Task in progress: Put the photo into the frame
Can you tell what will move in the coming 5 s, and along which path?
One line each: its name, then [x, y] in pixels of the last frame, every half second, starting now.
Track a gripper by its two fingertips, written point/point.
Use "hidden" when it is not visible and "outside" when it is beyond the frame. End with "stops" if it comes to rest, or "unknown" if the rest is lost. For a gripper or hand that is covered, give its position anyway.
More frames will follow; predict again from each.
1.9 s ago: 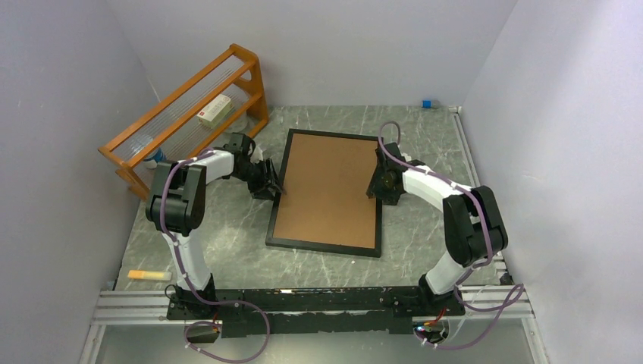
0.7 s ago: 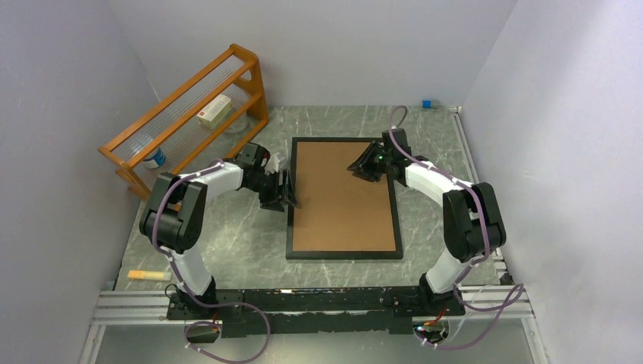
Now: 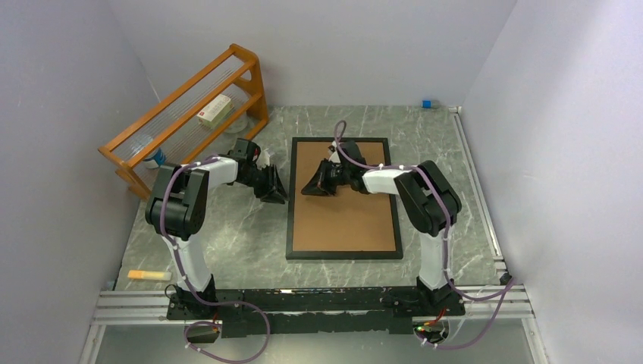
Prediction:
robot's right gripper: [302, 191]/[302, 191] [294, 182]/[294, 182] [293, 184]/[294, 185] [293, 185]/[293, 185] [294, 187]/[294, 187] [295, 188]/[296, 188] [297, 189]/[297, 189] [301, 188]/[301, 188] [312, 186]/[316, 188] [295, 212]/[295, 212] [293, 220]/[293, 220]

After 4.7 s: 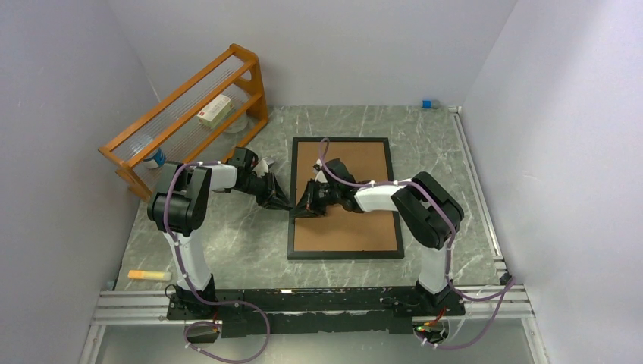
robot's right gripper: [291, 215]/[291, 215] [293, 220]/[293, 220] [295, 221]/[295, 221] [297, 221]/[297, 221] [303, 218]/[303, 218] [303, 218]/[304, 219] [296, 222]/[296, 222] [296, 223]/[296, 223] [296, 222]/[296, 222] [302, 218]/[302, 218] [296, 216]/[296, 216]

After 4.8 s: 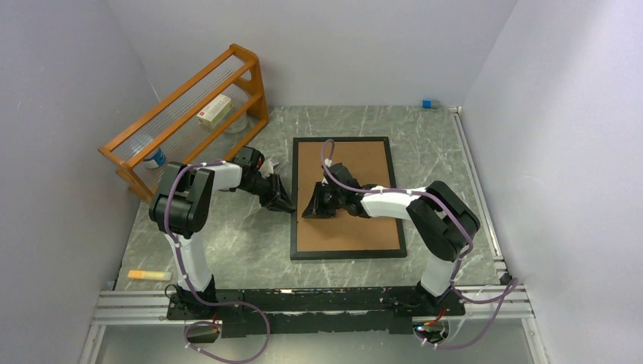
robot's left gripper: [292, 211]/[294, 209] [292, 211]/[294, 209] [292, 211]/[294, 209] [292, 211]/[294, 209] [292, 211]/[294, 209] [292, 211]/[294, 209] [292, 211]/[294, 209] [288, 199]/[299, 193] [294, 177]/[297, 175] stops
robot's right gripper: [303, 216]/[303, 216] [293, 221]/[293, 221] [294, 221]/[294, 221] [298, 220]/[298, 220] [298, 221]/[298, 221] [299, 221]/[299, 221] [313, 216]/[313, 216] [306, 157]/[309, 158] [294, 155]/[295, 155] [295, 151]/[295, 151] [302, 152]/[302, 152]

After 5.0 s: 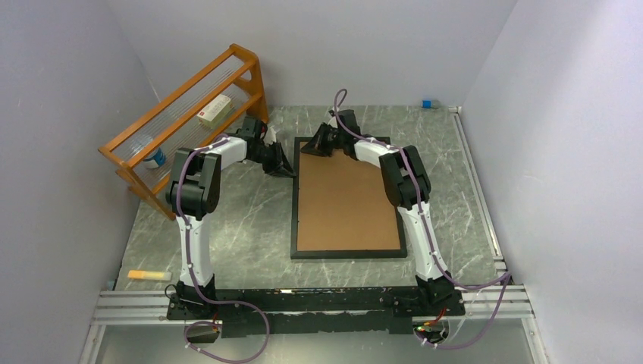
robot's left gripper: [293, 176]/[295, 176] [293, 176]/[295, 176] [293, 177]/[295, 176] [293, 176]/[295, 176] [293, 176]/[294, 176] [293, 176]/[294, 176] [292, 176]/[294, 175] [286, 179]/[295, 173] [287, 178]/[297, 172] [294, 177]/[301, 171] [307, 163]/[313, 159]
robot's right gripper: [302, 152]/[302, 152] [301, 151]/[301, 151] [295, 144]/[295, 144] [296, 153]/[296, 153] [300, 152]/[300, 152] [302, 154]/[302, 154] [309, 154]/[309, 154] [347, 145]/[358, 150] [381, 189]/[405, 200] [376, 208]/[399, 219] [352, 235]/[372, 248]

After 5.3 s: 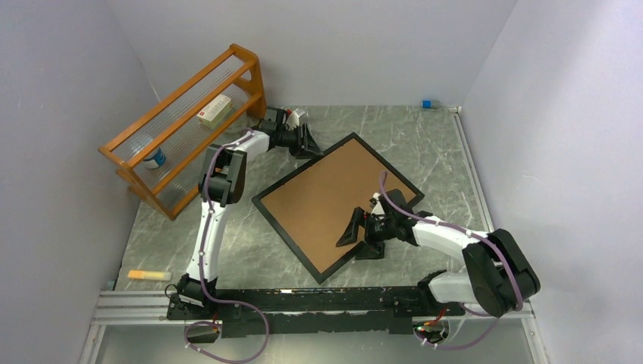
robot's left gripper: [318, 158]/[324, 155] [295, 154]/[309, 149] [253, 189]/[264, 182] [261, 203]/[265, 200] stops
robot's right gripper: [337, 243]/[355, 255] [344, 222]/[360, 228] [294, 203]/[296, 203] [271, 217]/[272, 217] [273, 219]/[273, 219] [275, 217]/[275, 217] [276, 217]/[276, 217] [289, 206]/[289, 206] [290, 231]/[291, 231] [294, 245]/[295, 245] [297, 246]/[297, 246]

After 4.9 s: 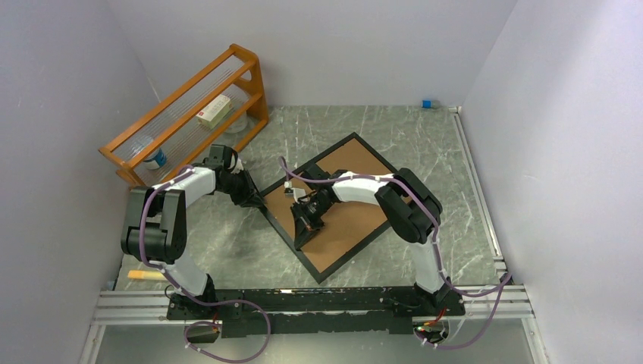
black picture frame with brown backing: [338, 203] [338, 203] [338, 203] [338, 203] [338, 203] [341, 206] [355, 205] [358, 202] [357, 202] [352, 200] [336, 196]
robot's left gripper: [262, 204]/[265, 202] [262, 204]/[265, 202] [260, 204]/[269, 199] [245, 209]/[263, 199] [254, 219]/[270, 208] [262, 206]/[277, 196] [286, 173]/[299, 168] [280, 164]/[297, 161] [273, 191]/[291, 186] [287, 179]/[301, 174] [289, 151]/[302, 148]
robot's right gripper: [297, 247]/[297, 247] [300, 241]/[300, 241] [309, 221]/[310, 221] [360, 145]/[383, 152] [387, 159]/[408, 169] [389, 176]/[409, 189] [381, 201]/[399, 216] [398, 172]/[418, 189] [417, 186]/[437, 204] [404, 203]/[421, 220] [369, 223]/[387, 238]

